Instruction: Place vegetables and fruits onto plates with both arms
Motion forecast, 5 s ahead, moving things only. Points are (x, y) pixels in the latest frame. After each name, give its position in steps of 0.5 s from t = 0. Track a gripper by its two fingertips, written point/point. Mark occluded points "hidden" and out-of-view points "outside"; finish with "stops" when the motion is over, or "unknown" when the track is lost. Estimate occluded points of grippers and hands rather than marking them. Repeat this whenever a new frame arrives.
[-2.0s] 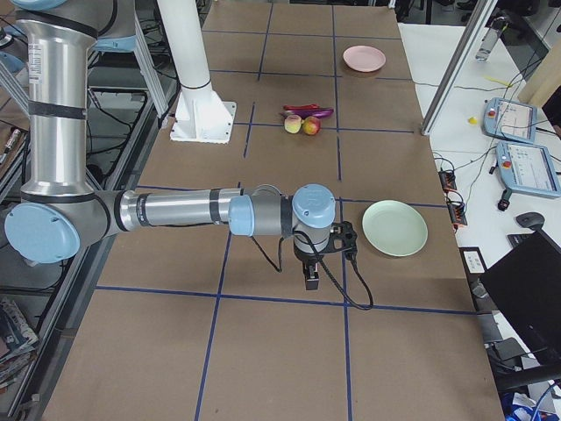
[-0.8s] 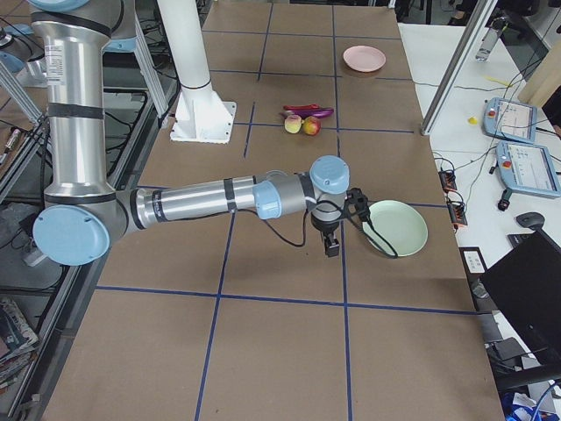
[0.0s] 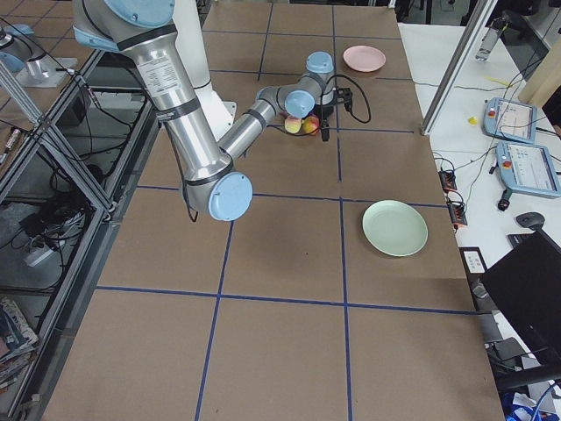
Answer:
red-yellow pomegranate: (311, 125) (311, 125) (311, 125) (311, 125) (314, 127) (352, 143) (367, 164) (372, 199) (379, 220) (386, 218) (385, 216)
robot's right gripper: (321, 122)/(323, 139) (320, 107)/(321, 122) (317, 113)/(319, 127) (313, 122)/(314, 134) (323, 120)/(324, 131) (359, 145)/(364, 156) (378, 195)/(387, 209) (375, 216)/(383, 231) (375, 188)/(383, 208) (354, 150)/(358, 168) (311, 120)/(311, 134)

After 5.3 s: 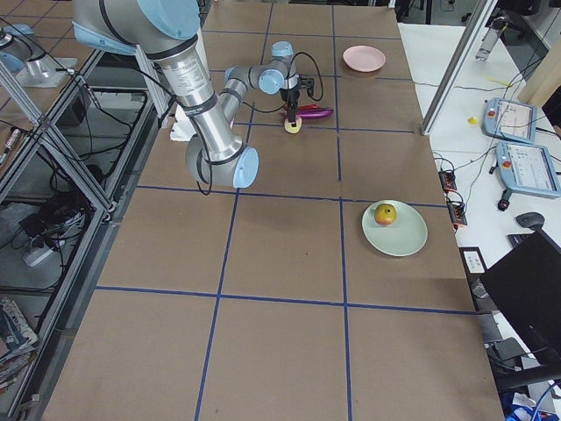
yellow-pink peach: (293, 124) (293, 124) (293, 124) (295, 124) (318, 141) (353, 168) (389, 194) (401, 217) (396, 230) (393, 232) (390, 234)
robot's left gripper: outside outside outside outside outside outside outside outside outside outside outside/(318, 2)
robot's right gripper: (296, 114)/(294, 127) (294, 111)/(292, 123) (294, 116)/(293, 128) (295, 119)/(294, 129) (321, 117)/(321, 127) (366, 141)/(372, 153) (400, 189)/(410, 205) (393, 219)/(402, 235) (391, 216)/(400, 236) (395, 209)/(404, 232) (378, 227)/(386, 254)

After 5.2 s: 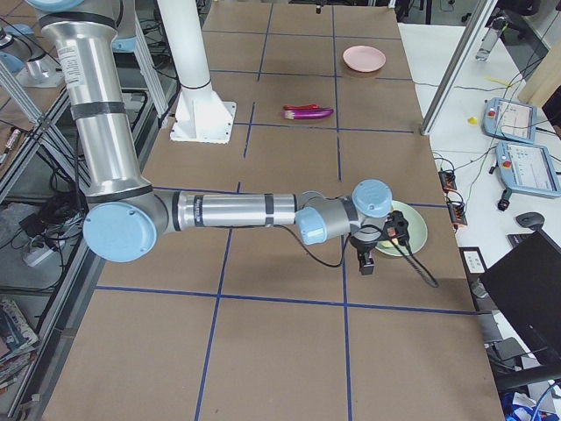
purple eggplant: (309, 113) (309, 113) (309, 113) (309, 113) (309, 113) (310, 112) (319, 105) (333, 91) (351, 72) (369, 54) (368, 56)
robot's left gripper: (319, 6)/(316, 13) (312, 40)/(310, 48) (307, 77)/(309, 88) (305, 98)/(307, 109) (300, 108)/(302, 118) (298, 112)/(299, 120) (302, 112)/(302, 115) (329, 84)/(330, 86) (356, 54)/(356, 57) (360, 53)/(359, 56) (361, 45)/(360, 54)
robot's right gripper: (359, 239)/(365, 266) (314, 262)/(316, 292) (302, 260)/(302, 290) stops

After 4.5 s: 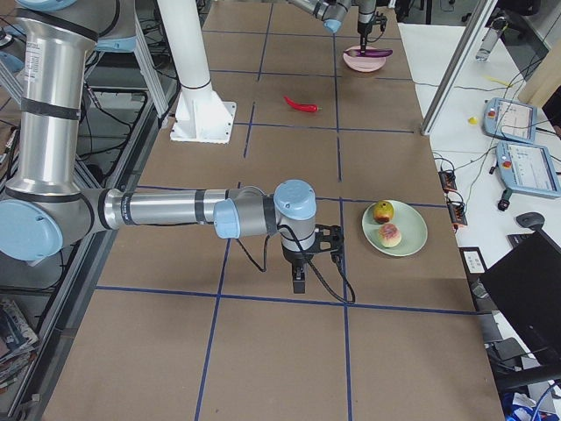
red chili pepper: (302, 106) (302, 106) (302, 106) (302, 106) (302, 106) (312, 96) (333, 77) (354, 57) (361, 52) (362, 58) (361, 63)
robot's left gripper: (360, 53)/(359, 56) (361, 45)/(360, 54) (353, 52)/(354, 60) (320, 87)/(319, 97) (303, 101)/(302, 112) (302, 106)/(302, 112) (320, 92)/(320, 95) (352, 60)/(352, 63) (361, 52)/(361, 55) (364, 45)/(363, 54) (362, 21)/(360, 29)

